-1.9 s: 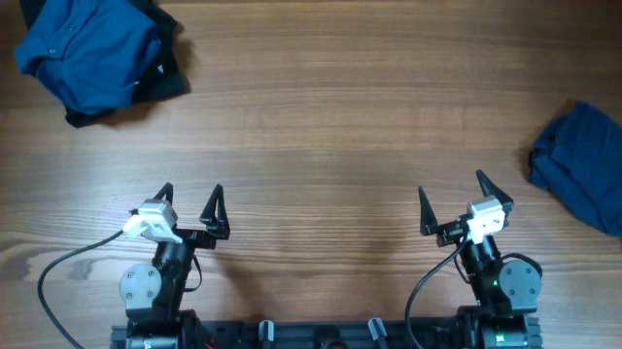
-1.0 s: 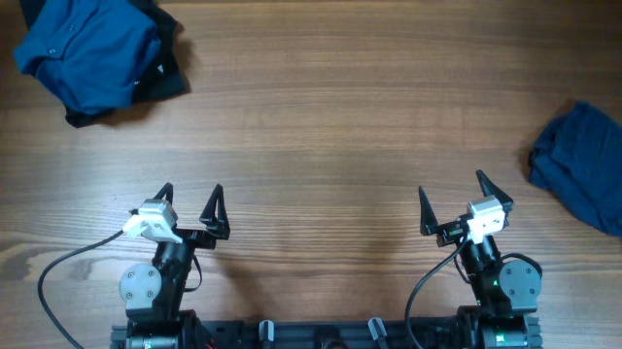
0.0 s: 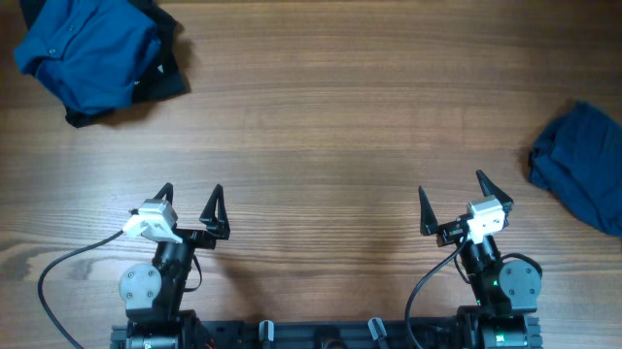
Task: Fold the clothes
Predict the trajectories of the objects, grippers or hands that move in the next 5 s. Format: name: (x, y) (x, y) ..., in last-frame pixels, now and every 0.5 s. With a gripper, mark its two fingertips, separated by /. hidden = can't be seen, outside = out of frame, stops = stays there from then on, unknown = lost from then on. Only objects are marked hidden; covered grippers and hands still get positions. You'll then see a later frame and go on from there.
robot's right gripper: (422, 188)/(475, 172) (422, 188)/(475, 172) (422, 188)/(475, 172) (405, 200)/(450, 176) (405, 201)/(427, 188) (421, 196)/(446, 175) (472, 118)/(521, 144) (483, 110)/(538, 123) (532, 113)/(584, 136) (532, 138)/(585, 153) (534, 148)/(584, 161)

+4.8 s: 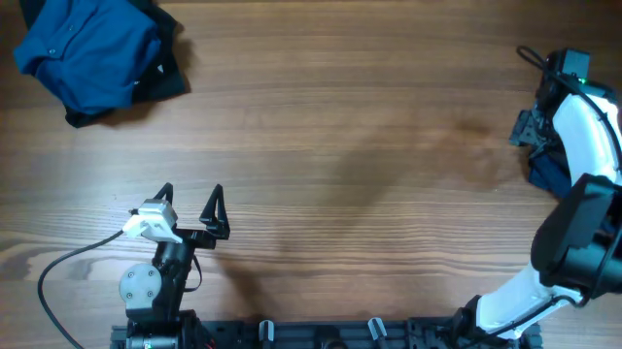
dark blue shorts: (585, 167) (585, 167) (585, 167) (585, 167) (585, 167) (585, 167) (585, 169) (581, 161) (558, 141) (533, 133) (489, 144)
robot's right gripper: (531, 143)/(582, 157) (541, 154)/(589, 168) (533, 154)/(578, 165) (534, 162)/(567, 169) (537, 158)/(570, 166) (540, 158)/(566, 165) (552, 161)/(553, 161) (564, 136)/(565, 137) (569, 112)/(569, 113) (544, 107)/(546, 108) (494, 104)/(500, 107)

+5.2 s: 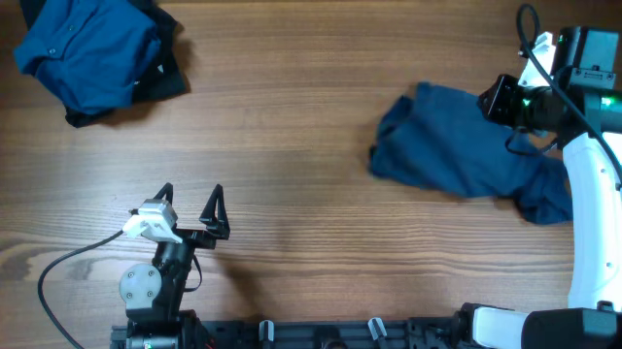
dark blue shorts: (466, 151) (460, 151) (459, 151) (459, 151) (459, 151) (459, 151) (459, 154) (449, 152) (401, 163) (375, 160) (386, 150)
robot's right gripper: (479, 101)/(491, 105) (467, 108)/(480, 112) (413, 122)/(444, 121) (412, 130)/(437, 127) (396, 134)/(424, 127) (407, 129)/(427, 124) (420, 139)/(421, 139) (429, 116)/(429, 116) (400, 119)/(401, 119) (372, 106)/(373, 106) (447, 97)/(448, 97)

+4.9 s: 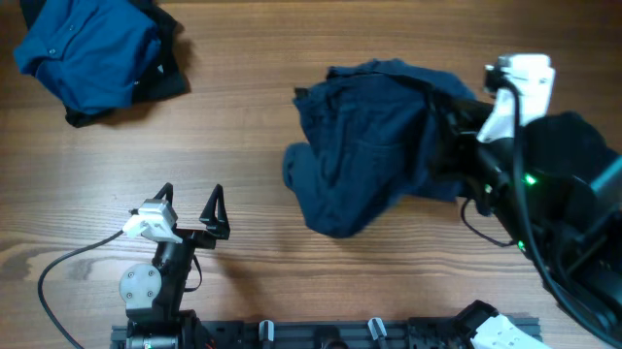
dark blue shorts: (377, 144) (424, 173) (386, 177) (385, 182) (383, 189) (380, 185) (357, 182) (356, 197) (355, 200) stops
robot's left gripper: (171, 184)/(217, 186) (171, 184)/(217, 186) (171, 184)/(217, 186) (171, 184)/(217, 186) (184, 177)/(228, 188) (211, 186)/(251, 222) (251, 192)/(269, 225) (266, 187)/(278, 207) (283, 183)/(292, 206) (293, 190)/(296, 204) (289, 191)/(289, 192)
robot's right gripper: (438, 97)/(438, 97) (470, 101)/(471, 101) (431, 113)/(431, 113) (423, 122)/(423, 121) (418, 128)/(419, 128) (417, 126)/(417, 126) (391, 132)/(391, 131) (381, 140)/(381, 140) (379, 143)/(380, 143) (380, 146)/(381, 146) (408, 134)/(409, 134)

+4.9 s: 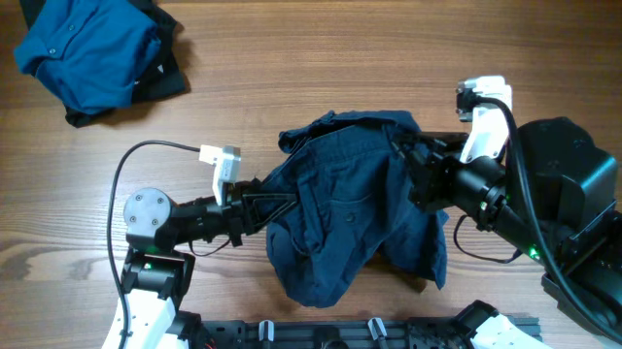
dark blue shorts: (353, 206) (342, 189) (320, 199) (289, 227) (287, 229) (287, 230) (287, 231) (288, 231) (292, 226) (298, 202) (280, 201)
robot's left gripper: (293, 195)/(293, 196) (263, 182)/(264, 187) (260, 184)/(261, 196) (264, 192)/(264, 206) (266, 204)/(267, 213) (267, 209)/(267, 219) (267, 211)/(267, 220) (267, 212)/(267, 221) (267, 197)/(267, 230) (244, 174)/(249, 211) (175, 160)/(184, 173)
robot's right gripper: (398, 136)/(399, 136) (430, 120)/(432, 120) (431, 117)/(448, 117) (418, 115)/(449, 115) (356, 107)/(392, 103) (339, 119)/(363, 117) (314, 142)/(336, 137) (321, 152)/(328, 151) (339, 144)/(339, 144) (377, 132)/(377, 132) (401, 123)/(401, 123)

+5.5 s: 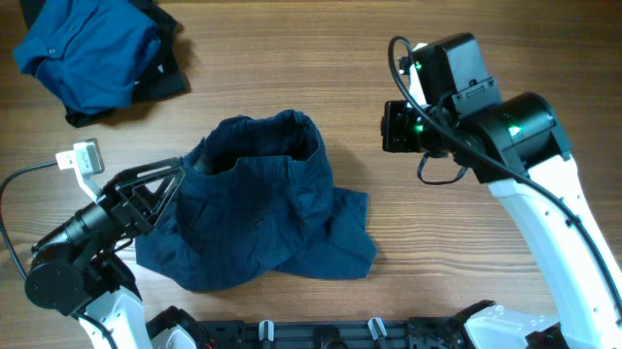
dark blue shorts: (256, 206) (253, 212) (252, 212) (252, 212) (252, 212) (252, 212) (252, 212) (252, 212) (252, 212) (310, 200) (387, 184)
robot's left gripper: (178, 162)/(183, 172) (187, 163)/(192, 174) (183, 161)/(186, 169) (161, 153)/(157, 150) (160, 154)/(153, 146) (160, 154)/(154, 147) (160, 154)/(154, 148) (160, 154)/(154, 148) (160, 154)/(154, 148) (184, 150)/(184, 153) (255, 175)/(256, 207)
robot's right gripper: (384, 126)/(391, 126) (339, 136)/(354, 135) (308, 131)/(334, 127) (275, 174)/(301, 163) (265, 188)/(289, 175) (248, 192)/(273, 177) (248, 186)/(274, 171) (266, 181)/(279, 174) (287, 172)/(287, 171) (329, 119)/(329, 118) (356, 119)/(357, 119)

